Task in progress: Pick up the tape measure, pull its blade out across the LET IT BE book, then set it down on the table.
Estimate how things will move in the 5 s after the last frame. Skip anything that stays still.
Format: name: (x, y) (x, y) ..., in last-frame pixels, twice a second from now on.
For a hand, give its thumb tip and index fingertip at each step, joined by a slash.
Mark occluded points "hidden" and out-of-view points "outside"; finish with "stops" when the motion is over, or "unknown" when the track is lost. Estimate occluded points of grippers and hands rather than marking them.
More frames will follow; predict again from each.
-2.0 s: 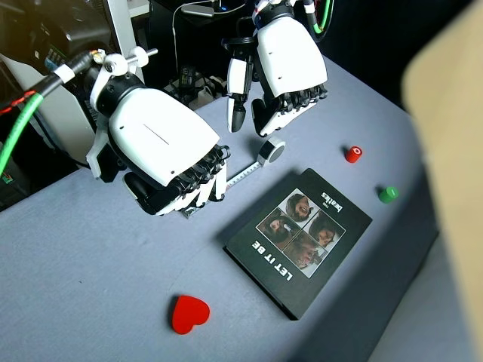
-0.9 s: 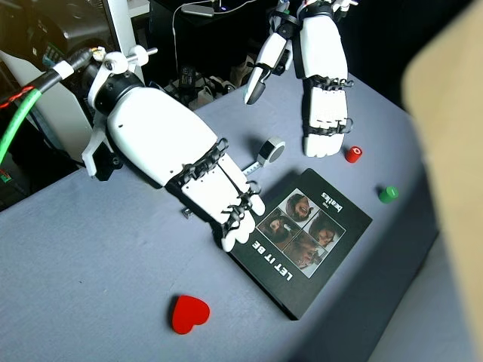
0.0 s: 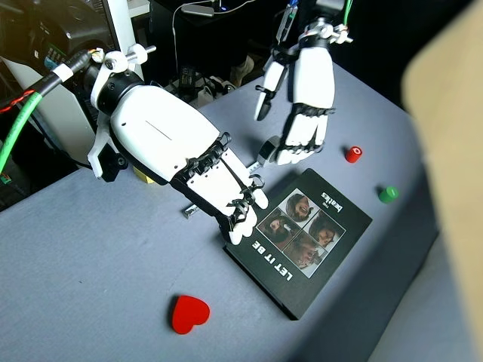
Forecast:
silver and black tape measure: (271, 152) (271, 152) (271, 152) (271, 152) (271, 152) (271, 152) (271, 152) (271, 152) (270, 152) (270, 151) (262, 145)
right robot hand: (258, 118)/(279, 161) (255, 123)/(274, 167) (254, 124)/(271, 167) (256, 125)/(278, 166) (260, 130)/(286, 167) (264, 134)/(290, 168) (266, 135)/(290, 167) (263, 136)/(286, 168) (260, 137)/(282, 168) (262, 140)/(279, 168) (255, 137)/(268, 157)

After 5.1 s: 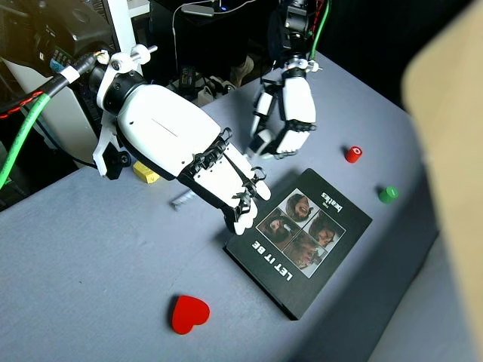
silver and black tape measure: (260, 143) (291, 143) (336, 150) (352, 152) stops
left robot hand: (204, 170)/(268, 198) (241, 143)/(303, 169) (287, 189)/(325, 224) (303, 203)/(325, 240) (313, 206)/(333, 243) (312, 211)/(331, 246) (307, 207)/(324, 241) (305, 205)/(322, 238) (303, 204)/(320, 237) stops
right robot hand: (253, 136)/(266, 155) (281, 131)/(297, 155) (324, 139)/(341, 166) (341, 144)/(360, 167) stops

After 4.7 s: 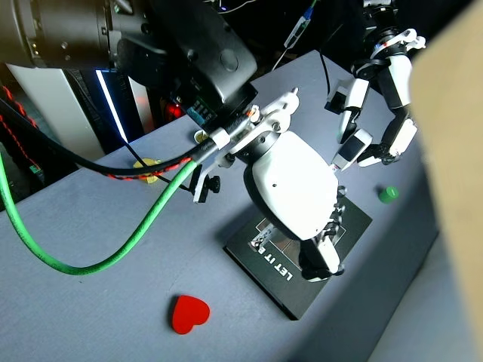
left robot hand: (300, 207)/(317, 238) (303, 204)/(318, 237) (298, 202)/(312, 232) (298, 202)/(312, 232) (295, 203)/(302, 217) (294, 204)/(298, 211) (289, 210)/(293, 218) (285, 211)/(293, 225) (291, 206)/(305, 233) (293, 200)/(309, 232) (289, 200)/(305, 229)

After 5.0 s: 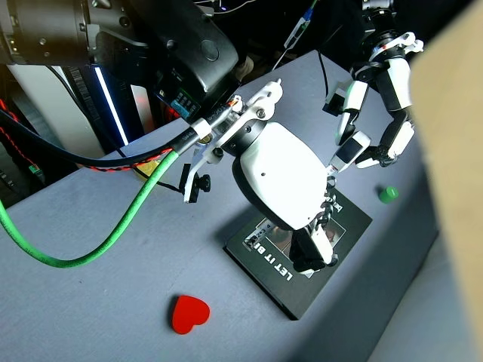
left robot hand: (289, 200)/(305, 229) (287, 201)/(301, 227) (285, 203)/(295, 220) (284, 204)/(290, 214) (275, 211)/(279, 217) (260, 223)/(264, 228) (238, 245)/(242, 250) (218, 264)/(222, 269) (203, 278)/(207, 283) (192, 294)/(197, 299) (190, 314)/(195, 320)

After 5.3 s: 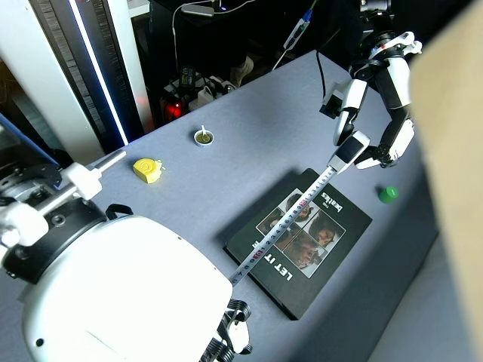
silver and black tape measure: (349, 152) (349, 152) (343, 152) (344, 150) (347, 151) (346, 154) (345, 156) (345, 157) (346, 158) (343, 151) (328, 143)
left robot hand: (189, 326)/(195, 332) (189, 324)/(195, 330) (157, 281)/(193, 327) (203, 216)/(280, 287) (224, 159)/(291, 201) (220, 162)/(280, 203) (219, 162)/(279, 203) (219, 160)/(279, 200) (216, 160)/(278, 202) (213, 159)/(276, 201) (213, 156)/(275, 197)
right robot hand: (337, 144)/(358, 166) (337, 144)/(356, 166) (334, 144)/(351, 164) (337, 141)/(351, 161) (339, 143)/(354, 162) (338, 147)/(353, 164) (336, 149)/(351, 166) (336, 150)/(351, 167) (338, 151)/(352, 168) (336, 143)/(349, 161) (321, 134)/(334, 153)

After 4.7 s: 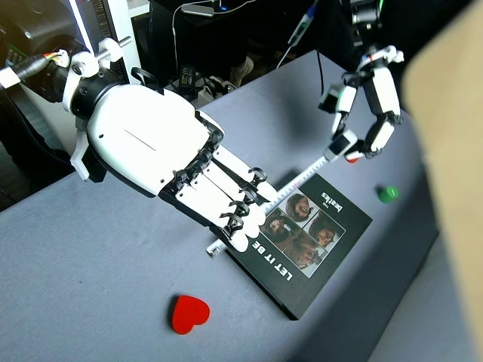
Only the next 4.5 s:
silver and black tape measure: (341, 146) (320, 141) (308, 144) (301, 150) (303, 155) stops
left robot hand: (213, 157)/(275, 199) (213, 155)/(275, 196) (214, 152)/(277, 193) (215, 149)/(278, 189) (215, 149)/(277, 189) (215, 148)/(276, 188) (215, 145)/(277, 183) (213, 144)/(271, 178) (201, 155)/(240, 180) (192, 164)/(215, 181)
right robot hand: (334, 137)/(347, 156) (313, 133)/(326, 151) (301, 137)/(313, 154) (296, 141)/(310, 161) (304, 136)/(326, 164) (316, 130)/(349, 166) (315, 130)/(364, 172) (294, 137)/(353, 179) (282, 138)/(323, 162) (273, 139)/(300, 148)

